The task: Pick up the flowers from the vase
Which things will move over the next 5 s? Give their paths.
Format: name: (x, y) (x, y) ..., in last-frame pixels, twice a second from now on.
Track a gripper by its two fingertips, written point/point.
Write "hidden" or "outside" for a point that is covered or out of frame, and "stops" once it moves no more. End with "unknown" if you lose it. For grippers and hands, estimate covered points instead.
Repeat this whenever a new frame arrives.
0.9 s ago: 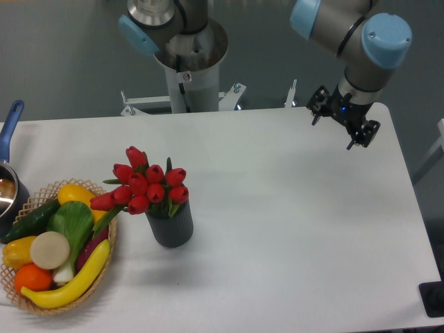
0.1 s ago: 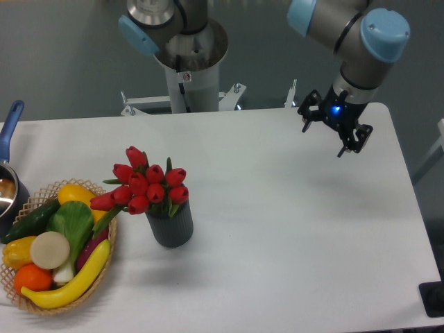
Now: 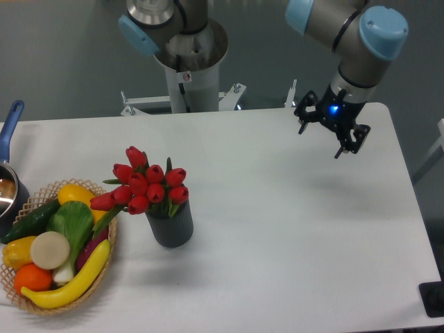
red tulip bouquet: (144, 189) (144, 189) (144, 189) (144, 189) (144, 189) (143, 192) (144, 188) (141, 175) (137, 159) (146, 145) (170, 134)
black two-finger gripper: (300, 133)/(336, 157) (254, 149)/(291, 173) (193, 155)/(227, 186) (164, 160)/(199, 191) (148, 166)/(184, 199) (155, 174)/(175, 195) (160, 172)/(175, 189) (159, 157)/(174, 175) (159, 139)/(173, 160) (167, 125)/(183, 146) (190, 111)/(207, 132)

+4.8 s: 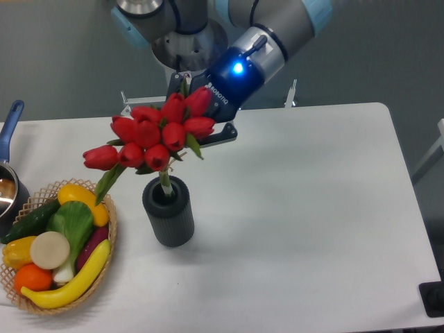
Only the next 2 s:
red tulip bouquet: (153, 137) (204, 128) (246, 141) (285, 162) (323, 182)
black two-finger gripper: (175, 115)/(191, 137) (220, 102)/(238, 123) (257, 113)/(274, 129) (290, 133)/(307, 142) (324, 152)/(339, 155)

